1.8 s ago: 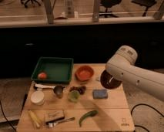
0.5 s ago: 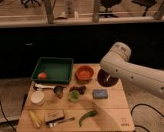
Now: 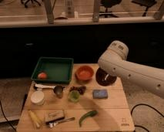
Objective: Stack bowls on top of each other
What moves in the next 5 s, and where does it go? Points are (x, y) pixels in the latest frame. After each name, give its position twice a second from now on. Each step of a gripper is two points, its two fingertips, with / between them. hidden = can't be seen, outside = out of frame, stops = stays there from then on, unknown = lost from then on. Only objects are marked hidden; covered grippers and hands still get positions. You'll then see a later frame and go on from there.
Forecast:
dark brown glossy bowl: (106, 76) (104, 72) (99, 70) (94, 68) (91, 68) (88, 69) (86, 68) (85, 68) (84, 67) (85, 68) (85, 69)
robot's right gripper: (118, 77)/(117, 77) (115, 73)/(114, 73) (110, 71)/(108, 71) (104, 69)/(103, 69) (100, 69)/(98, 69) (97, 70)/(96, 70) (95, 70)/(95, 70) (94, 69)/(93, 69) (93, 69)/(92, 69) (96, 70)/(88, 69) (99, 69)/(85, 68)

